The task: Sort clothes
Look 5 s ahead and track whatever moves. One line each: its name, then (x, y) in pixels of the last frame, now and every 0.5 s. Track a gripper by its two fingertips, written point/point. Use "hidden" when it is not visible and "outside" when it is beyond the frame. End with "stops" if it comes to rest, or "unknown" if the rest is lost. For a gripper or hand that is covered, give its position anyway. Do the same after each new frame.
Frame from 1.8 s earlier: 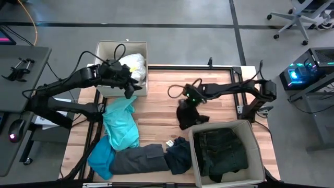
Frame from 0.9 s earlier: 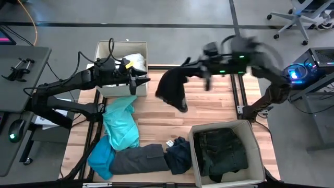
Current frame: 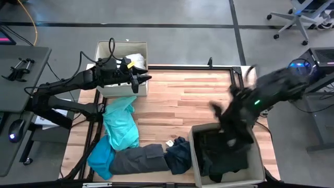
black garment: (230, 137) (219, 148) stops
navy garment: (178, 156) (178, 156) (178, 156) (178, 156) (178, 156) (178, 155) (178, 150) (175, 127) (185, 123) (211, 143) (221, 146)
robot's left gripper: (148, 71)/(150, 75) (149, 68)/(151, 72) (149, 68)/(151, 72) (149, 70)/(151, 74) (147, 81)/(148, 86) (138, 89)/(137, 94) (137, 93)/(137, 98) (137, 90)/(137, 96) stops
robot's right gripper: (220, 120)/(220, 120) (227, 153)/(227, 153) (215, 153)/(220, 151) (220, 150)/(226, 147) (177, 136)/(179, 130) (174, 152)/(173, 145) (177, 148)/(176, 144) (169, 114)/(169, 114) (196, 115)/(196, 115) (225, 146)/(225, 146) (212, 145)/(215, 144)

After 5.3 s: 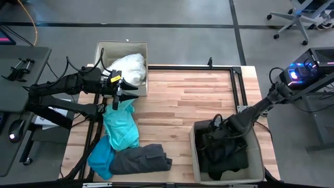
turquoise garment: (121, 124) (121, 124) (121, 124) (122, 124) (125, 124) (126, 123) (126, 123) (126, 122) (127, 122) stops
robot's left gripper: (138, 89)/(138, 94) (129, 103)/(130, 107) (118, 118)/(122, 124) (117, 121)/(121, 128) (126, 120)/(126, 120) (129, 82)/(129, 82) (129, 108)/(130, 112) (125, 117)/(128, 126) (130, 122)/(130, 122) (134, 97)/(134, 97) (132, 110)/(133, 118)
robot's right gripper: (212, 141)/(218, 139) (201, 124)/(205, 120) (199, 118)/(203, 113) (197, 125)/(200, 119) (196, 122)/(199, 116) stops

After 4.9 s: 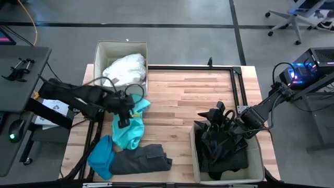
turquoise garment: (129, 122) (128, 121) (131, 122) (147, 122) (139, 102) (131, 82) (126, 70) stops
robot's left gripper: (131, 109)/(132, 115) (128, 114)/(133, 123) (133, 120)/(133, 120) (144, 117)/(144, 117) (125, 53)/(125, 53) (124, 74)/(124, 74) (124, 74)/(127, 75) (120, 70)/(124, 73) (128, 90)/(130, 93) (130, 130)/(130, 134) (113, 139)/(113, 143)
robot's right gripper: (195, 120)/(198, 114) (194, 121)/(197, 115) (194, 122)/(197, 115) (194, 121)/(197, 115) (193, 121)/(196, 115) (193, 121)/(196, 115) (190, 115)/(194, 109) (189, 114)/(193, 109) (172, 124)/(173, 116) (142, 142)/(143, 134) (134, 165)/(134, 153)

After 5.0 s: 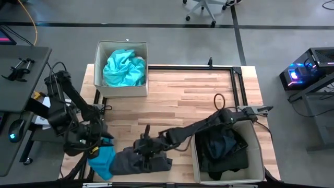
gray folded trousers: (140, 160) (141, 160) (140, 148) (140, 139) (177, 135) (210, 141) (224, 149) (224, 154) (224, 156) stops
bright blue garment: (102, 157) (103, 158) (108, 152) (112, 149) stops
robot's left gripper: (113, 139)/(113, 143) (110, 146)/(110, 150) (111, 148)/(111, 152) (109, 132)/(108, 137) (108, 125)/(107, 130) (108, 124)/(107, 129) (109, 121)/(108, 126) (110, 109)/(110, 114) (114, 101)/(115, 105) (117, 94)/(119, 97) (122, 114)/(123, 117)
robot's right gripper: (134, 165)/(134, 153) (142, 161)/(143, 151) (144, 152)/(144, 151) (144, 133)/(144, 132) (187, 117)/(188, 116) (218, 131)/(218, 130) (230, 146)/(231, 145) (224, 151)/(225, 149) (223, 149)/(229, 143) (208, 149)/(210, 147) (207, 145)/(210, 142)

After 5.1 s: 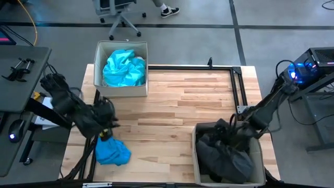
bright blue garment: (112, 149) (112, 149) (117, 142) (138, 116) (144, 73) (126, 54) (125, 65) stops
robot's left gripper: (119, 120)/(120, 123) (112, 147)/(116, 152) (111, 141)/(114, 145) (138, 118)/(138, 118) (139, 60)/(139, 60) (126, 59)/(126, 59) (128, 78)/(128, 79) (124, 59)/(128, 61) (134, 66)/(135, 66) (126, 50)/(127, 51) (124, 50)/(125, 51)
robot's right gripper: (207, 144)/(209, 141) (205, 126)/(206, 120) (201, 117)/(203, 112) (196, 87)/(199, 84) (189, 76)/(193, 75) (182, 77)/(186, 75) (178, 86)/(181, 83) (194, 80)/(196, 76) (219, 91)/(220, 87) (216, 100)/(216, 99) (211, 96)/(211, 96)

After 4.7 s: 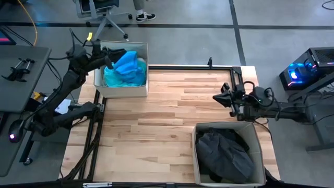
robot's left gripper: (125, 50)/(125, 51) (123, 50)/(123, 51) (121, 50)/(121, 51) (121, 50)/(121, 51) (122, 52)/(122, 52) (122, 52)/(122, 53) (122, 52)/(122, 53) (122, 60)/(122, 61) (120, 73)/(120, 73) (133, 98)/(133, 98) (127, 105)/(127, 105)
robot's right gripper: (212, 98)/(212, 97) (210, 101)/(210, 101) (207, 105)/(207, 105) (208, 110)/(208, 110) (208, 108)/(208, 108) (210, 114)/(210, 114) (209, 109)/(209, 109) stops

